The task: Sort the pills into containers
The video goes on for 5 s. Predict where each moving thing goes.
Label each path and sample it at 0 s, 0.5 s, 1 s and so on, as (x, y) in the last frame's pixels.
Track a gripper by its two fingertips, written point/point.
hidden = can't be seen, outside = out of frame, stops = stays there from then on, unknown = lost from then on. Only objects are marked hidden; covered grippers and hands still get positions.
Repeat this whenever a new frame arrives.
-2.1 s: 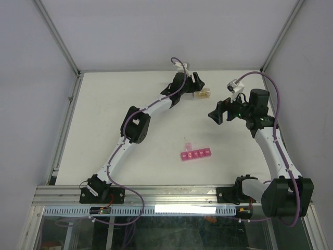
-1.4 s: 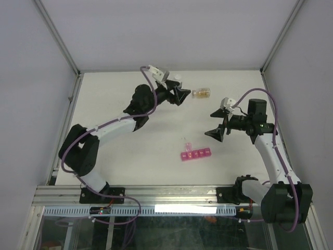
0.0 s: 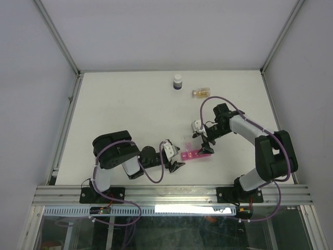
robot's left gripper: (180, 149)/(185, 163) (185, 152)/(188, 160) (185, 153)/(188, 160) stops
robot's right gripper: (197, 154)/(193, 138) (196, 154)/(192, 139) (193, 154)/(189, 141) (193, 155)/(190, 146) (195, 161)/(193, 155) (191, 154)/(191, 154) (189, 149)/(189, 149) (192, 156)/(192, 156) (191, 153)/(191, 153) (190, 157)/(190, 157) (196, 147)/(196, 144)

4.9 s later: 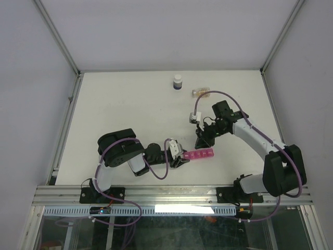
pink pill organizer: (199, 154) (187, 149) (157, 131) (120, 124) hidden hidden (112, 126) stops
robot's left gripper: (188, 153)/(190, 160) (178, 151)/(181, 157) (149, 136)/(155, 138) (120, 134)/(126, 130) (115, 139)/(127, 126) (124, 113)/(140, 108) (134, 100)/(148, 104) (138, 101)/(150, 107) (141, 101)/(150, 107) (141, 102)/(150, 107) (137, 99)/(146, 99)
robot's right gripper: (195, 148)/(195, 146) (199, 143)/(200, 138) (200, 142)/(201, 136) (200, 141)/(201, 135) (201, 140)/(204, 129) (207, 117)/(221, 105) (217, 100)/(236, 92) (221, 105)/(240, 97) (223, 107)/(243, 100) stops

